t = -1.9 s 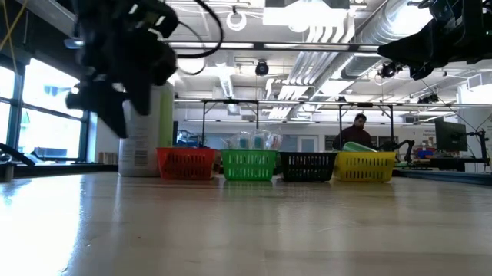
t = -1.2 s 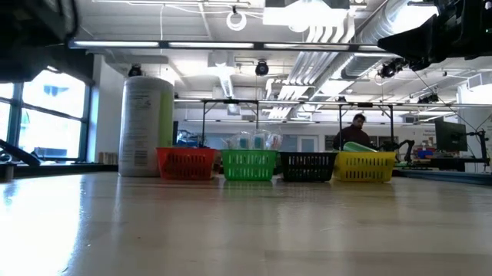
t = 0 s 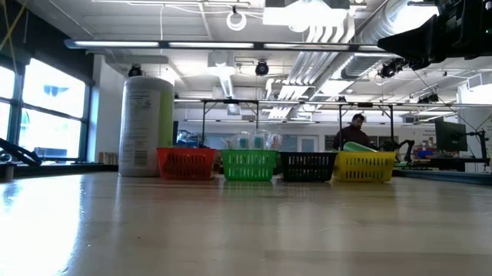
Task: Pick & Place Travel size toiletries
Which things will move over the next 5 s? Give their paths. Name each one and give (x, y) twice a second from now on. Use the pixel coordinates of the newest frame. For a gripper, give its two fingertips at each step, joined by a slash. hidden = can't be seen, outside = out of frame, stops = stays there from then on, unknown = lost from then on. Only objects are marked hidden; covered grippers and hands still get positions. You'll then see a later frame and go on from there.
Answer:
robot's left gripper: outside outside outside outside outside outside (19, 124)/(19, 124) (68, 64)/(68, 64) (89, 54)/(89, 54) (108, 22)/(108, 22) (128, 38)/(128, 38)

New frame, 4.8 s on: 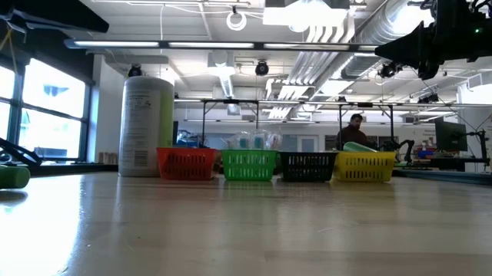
robot's left gripper: (111, 25)/(111, 25) (139, 65)/(139, 65) (153, 57)/(153, 57) (163, 61)/(163, 61) (177, 53)/(177, 53) (188, 42)/(188, 42) (200, 39)/(200, 39) (197, 39)/(197, 39) (184, 47)/(184, 47) (183, 52)/(184, 47) (172, 44)/(168, 35)

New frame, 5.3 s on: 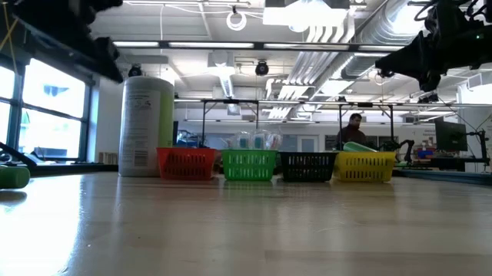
small green bottle: (8, 177) (8, 177) (9, 177) (10, 177) (10, 177) (9, 177) (8, 176) (14, 163) (65, 113) (129, 49) (195, 36)
robot's left gripper: (125, 78)/(105, 59) (32, 128)/outside outside outside outside outside outside outside (59, 132)/(43, 131) (131, 63)/(129, 56) (198, 51)/(200, 42)
robot's right gripper: (377, 63)/(377, 63) (377, 68)/(377, 68) (377, 69)/(377, 69) (378, 72)/(378, 72) (378, 73)/(378, 73) (378, 73)/(378, 73) (378, 73)/(378, 73) (378, 73)/(378, 73) (378, 49)/(378, 49) (382, 29)/(382, 29) (368, 24)/(368, 24)

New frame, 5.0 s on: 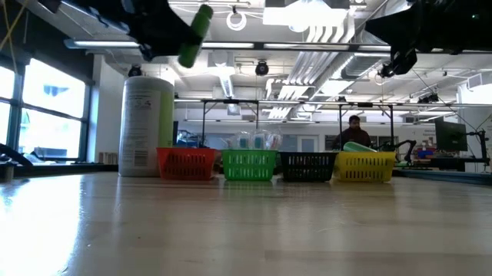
small green bottle: (195, 36) (214, 39) (215, 34) (215, 32) (215, 30) (213, 27) (213, 27) (212, 26) (212, 26) (212, 26) (231, 48)
robot's left gripper: (198, 51)/(200, 42) (219, 54)/(221, 44) (221, 49)/(223, 38) (221, 48)/(223, 37) (222, 46)/(222, 33) (222, 44)/(221, 30) (222, 44)/(221, 30) (222, 44)/(221, 30) (222, 45)/(221, 31) (221, 47)/(221, 31) (218, 39)/(216, 20)
robot's right gripper: (368, 24)/(368, 24) (344, 26)/(344, 26) (319, 25)/(319, 26) (276, 31)/(276, 31) (244, 13)/(246, 35) (215, 1)/(222, 34) outside/(213, 24) (209, 1)/(212, 21) (210, 4)/(212, 19) (209, 5)/(212, 20) (220, 33)/(225, 43)

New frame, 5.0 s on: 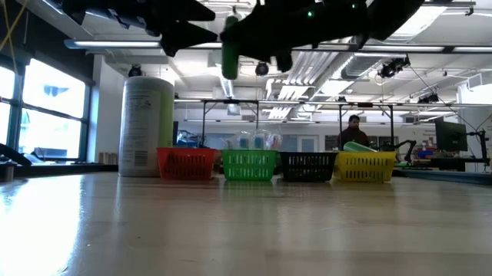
small green bottle: (231, 48) (283, 81) (336, 114) (345, 134) (344, 148) (347, 152) stops
robot's left gripper: (218, 39)/(216, 20) (214, 43)/(212, 26) (213, 45)/(211, 28) (212, 48)/(211, 29) (212, 49)/(211, 31) (212, 49)/(211, 32) (212, 46)/(212, 36) (212, 41)/(212, 39) (212, 40)/(212, 40) (207, 52)/(207, 52) (204, 58)/(204, 57)
robot's right gripper: (220, 33)/(225, 43) (287, 53)/(295, 55) (330, 105)/(339, 104) (333, 129)/(343, 132) (331, 130)/(347, 134) (329, 101)/(339, 106) (314, 62)/(315, 64) (310, 44)/(310, 45) (313, 36)/(313, 37) stops

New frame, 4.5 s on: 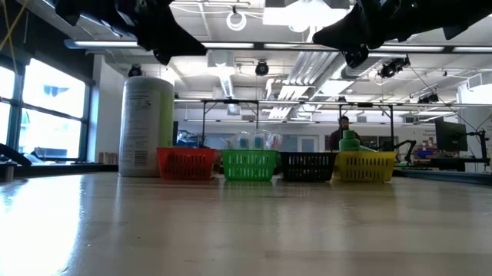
robot's left gripper: (207, 52)/(207, 52) (204, 58)/(204, 57) (204, 57)/(204, 57) (193, 75)/(192, 75) (173, 55)/(173, 54) (165, 58)/(165, 58) (145, 61)/(145, 61) (131, 62)/(131, 62) (120, 63)/(120, 63) (112, 58)/(112, 58) (117, 65)/(117, 65)
robot's right gripper: (313, 38)/(313, 38) (313, 38)/(313, 39) (313, 37)/(313, 37) (332, 40)/(332, 40) (345, 31)/(344, 32) (345, 31)/(345, 32) (352, 20)/(352, 20) (364, 3)/(364, 4) stops

